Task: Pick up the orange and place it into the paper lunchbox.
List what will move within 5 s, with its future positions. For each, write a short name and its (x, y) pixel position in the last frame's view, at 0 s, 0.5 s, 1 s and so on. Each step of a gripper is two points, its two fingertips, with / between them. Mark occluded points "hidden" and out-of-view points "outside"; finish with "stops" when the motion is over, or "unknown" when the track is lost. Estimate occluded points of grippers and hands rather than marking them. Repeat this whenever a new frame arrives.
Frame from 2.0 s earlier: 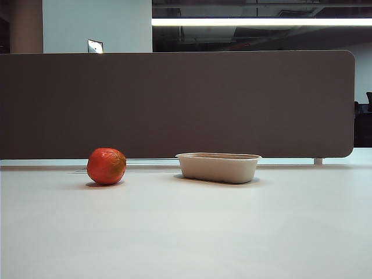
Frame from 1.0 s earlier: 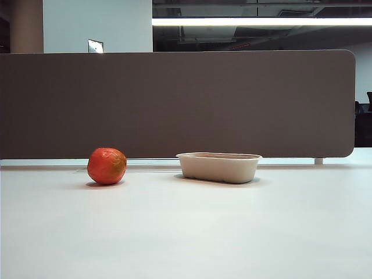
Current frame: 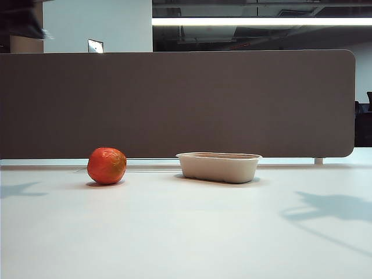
orange: (106, 166) (106, 166) (107, 166) (112, 164) (186, 158) (209, 159) stops
robot's left gripper: (41, 37)/(44, 37) (74, 86)/(112, 78) (97, 158)/(129, 154) (104, 167)/(130, 163) (202, 145)/(227, 140) (191, 121)/(194, 121) (146, 73)/(147, 72) (115, 88)/(117, 88) (93, 102)/(95, 102) (70, 104)/(72, 104) (49, 86)/(51, 85)
robot's right gripper: outside outside outside outside (305, 1)/(305, 1) (305, 1)/(305, 1) outside (308, 20)/(308, 20) (305, 51)/(305, 51) (311, 78)/(311, 78) (311, 78)/(311, 78)

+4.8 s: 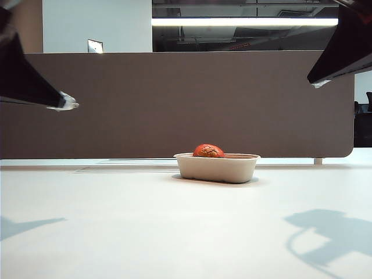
robot's left gripper: (58, 99)/(60, 98) (28, 60)/(31, 59) outside outside outside outside stops
robot's right gripper: (311, 78)/(311, 78) (311, 78)/(311, 78) (311, 78)/(311, 78) (311, 78)/(311, 78) (311, 78)/(311, 78) (311, 78)/(311, 78) (311, 78)/(311, 78) (311, 78)/(311, 78) (360, 69)/(360, 69) outside outside

